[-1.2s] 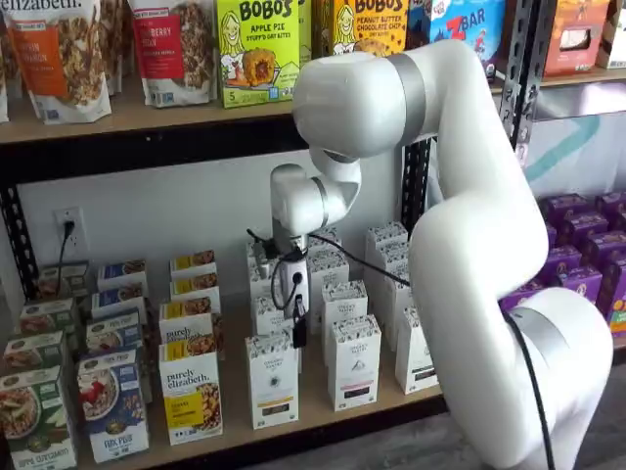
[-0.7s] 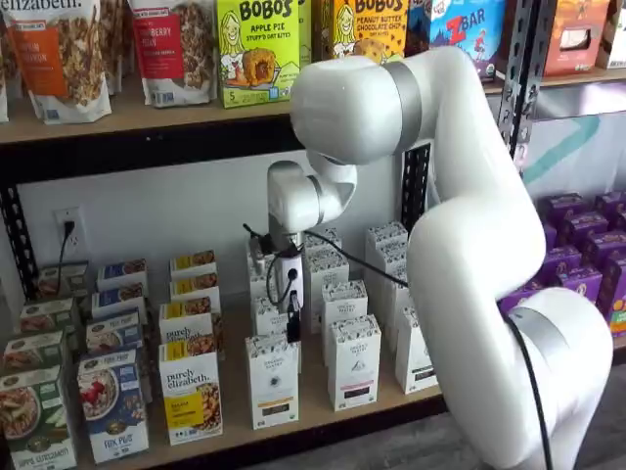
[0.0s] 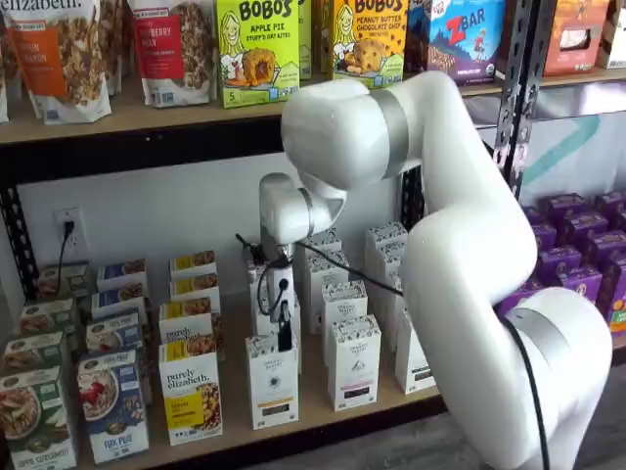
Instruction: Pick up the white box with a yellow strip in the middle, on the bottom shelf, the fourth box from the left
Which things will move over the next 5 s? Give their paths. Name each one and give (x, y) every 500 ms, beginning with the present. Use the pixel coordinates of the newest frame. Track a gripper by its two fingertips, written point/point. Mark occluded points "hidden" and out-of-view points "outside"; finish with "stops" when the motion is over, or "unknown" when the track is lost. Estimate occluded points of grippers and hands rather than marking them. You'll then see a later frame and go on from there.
gripper: (285, 345)/(277, 320) (280, 351)/(272, 325) (283, 354)/(275, 329) (286, 360)/(278, 334) (287, 363)/(280, 336) (286, 361)/(280, 341) (284, 362)/(279, 345) (284, 361)/(280, 347) (288, 364)/(284, 350) (294, 366)/(289, 350) (297, 366)/(291, 348)

